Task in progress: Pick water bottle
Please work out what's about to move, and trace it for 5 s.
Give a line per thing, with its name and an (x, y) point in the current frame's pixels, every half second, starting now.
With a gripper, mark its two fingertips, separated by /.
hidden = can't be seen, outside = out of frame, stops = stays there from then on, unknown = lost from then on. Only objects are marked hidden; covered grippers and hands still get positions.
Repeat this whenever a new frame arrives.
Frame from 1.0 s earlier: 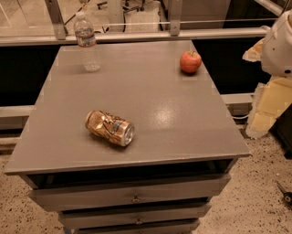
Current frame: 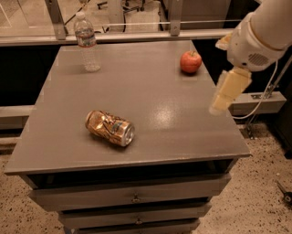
robot gripper: (214, 112)/(217, 45) (186, 93)/(197, 33) (172, 84)/(185, 27) (163, 79)/(179, 26) (144, 68)/(164, 24) (124, 62)/(145, 23) (108, 59)/(129, 23) (94, 60)/(114, 24) (78, 63)/(97, 27) (73, 57)/(87, 34) (76, 50)/(83, 40)

